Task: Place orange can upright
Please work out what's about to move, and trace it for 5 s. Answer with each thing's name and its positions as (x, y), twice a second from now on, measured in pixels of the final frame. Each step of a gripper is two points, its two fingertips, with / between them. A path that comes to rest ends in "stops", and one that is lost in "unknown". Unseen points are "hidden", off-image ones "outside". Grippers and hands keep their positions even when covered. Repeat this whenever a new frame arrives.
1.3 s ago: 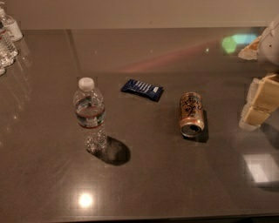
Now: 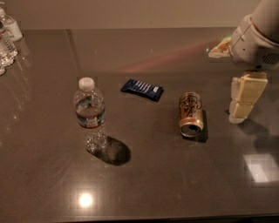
orange can: (191, 115) (191, 115) (191, 115) (191, 115) (191, 115) (191, 115) (192, 115) (193, 112) (190, 104) (190, 96) (190, 88)
robot gripper: (209, 55)/(235, 122) (191, 62)/(230, 124) (177, 73)/(228, 126) (165, 85)/(227, 128) (160, 100)/(225, 131) (162, 109)/(220, 132) (173, 119)/(204, 131) (174, 117)/(202, 129) (170, 106)/(197, 121) (172, 92)/(192, 111) (174, 78)/(188, 101)

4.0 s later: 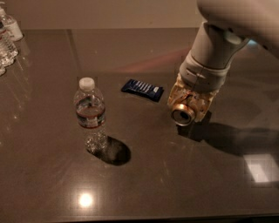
orange can: (190, 104) (190, 96) (190, 88) (190, 83) (191, 84) (192, 84) (197, 85) (201, 90) (204, 93) (204, 95) (206, 97)
robot gripper: (170, 106)/(197, 121) (172, 92)/(192, 111) (174, 78)/(188, 101) (178, 67)/(184, 94) (187, 64)/(184, 91) (195, 64)/(187, 88) (203, 66)/(192, 89) (207, 71)/(196, 92) (210, 75)/(199, 95) (211, 79)/(199, 97) (213, 81)/(201, 98)

